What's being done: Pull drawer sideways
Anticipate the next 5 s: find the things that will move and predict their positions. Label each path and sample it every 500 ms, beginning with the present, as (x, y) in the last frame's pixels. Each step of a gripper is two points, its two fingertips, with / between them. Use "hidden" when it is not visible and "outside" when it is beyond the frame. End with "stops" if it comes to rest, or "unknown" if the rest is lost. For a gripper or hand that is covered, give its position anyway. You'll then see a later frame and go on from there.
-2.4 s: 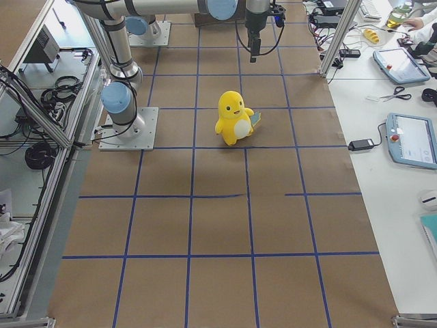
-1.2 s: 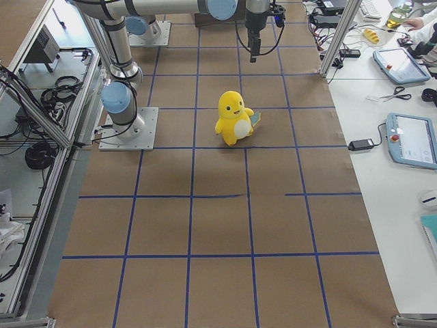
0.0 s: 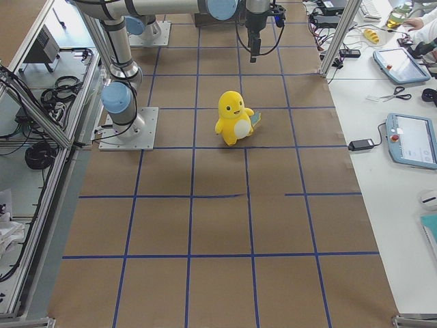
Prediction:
robot's left gripper: outside/(220, 11) outside/(223, 7) outside/(225, 4) outside/(225, 3) outside/(225, 1) outside outside outside outside stops

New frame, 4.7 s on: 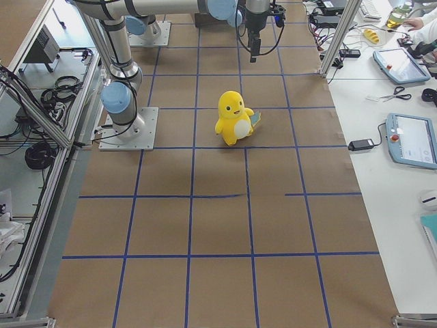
robot's left gripper: outside outside/(229, 0) outside/(230, 2) outside/(231, 3) (233, 0)/(232, 4) (235, 2)/(233, 6) (236, 6)/(235, 7) (236, 5)/(236, 6) outside/(236, 10) outside/(232, 9) outside/(229, 3)

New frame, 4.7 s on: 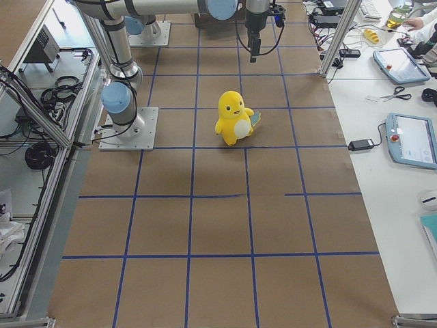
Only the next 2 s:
robot's left gripper: outside/(230, 7) outside outside outside outside

